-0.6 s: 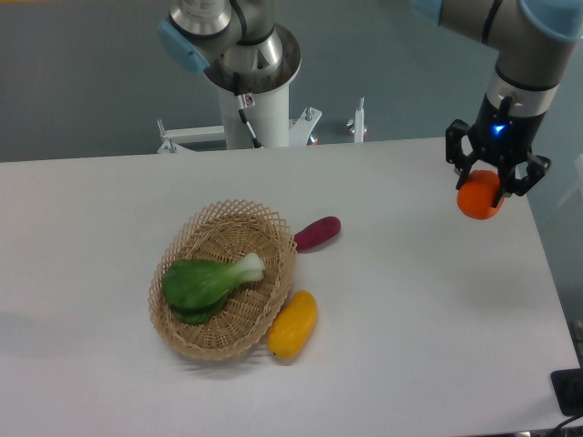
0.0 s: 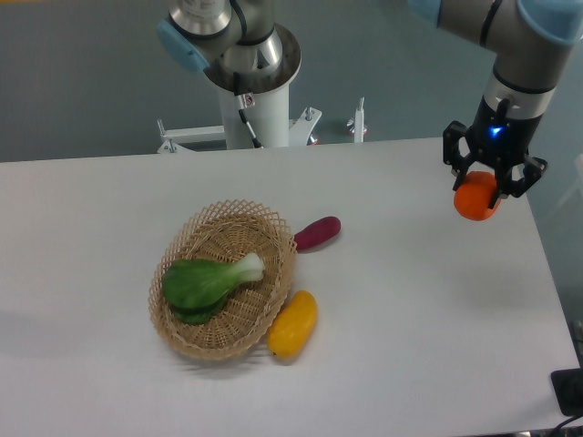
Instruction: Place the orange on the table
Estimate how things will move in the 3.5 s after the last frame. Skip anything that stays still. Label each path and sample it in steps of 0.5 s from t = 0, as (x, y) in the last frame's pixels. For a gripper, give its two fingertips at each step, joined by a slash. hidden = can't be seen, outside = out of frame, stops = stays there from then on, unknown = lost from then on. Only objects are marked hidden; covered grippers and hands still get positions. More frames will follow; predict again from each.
orange fruit: (477, 196) (437, 216) (397, 237) (362, 255) (346, 263) (342, 266) (342, 269) (342, 271)
gripper: (487, 203)/(464, 191) (462, 222)/(438, 212) (417, 254)/(395, 245) (365, 263)/(346, 253) (356, 270)/(335, 258) (354, 272)/(331, 259) (355, 275)/(326, 258) (370, 276)/(326, 252)

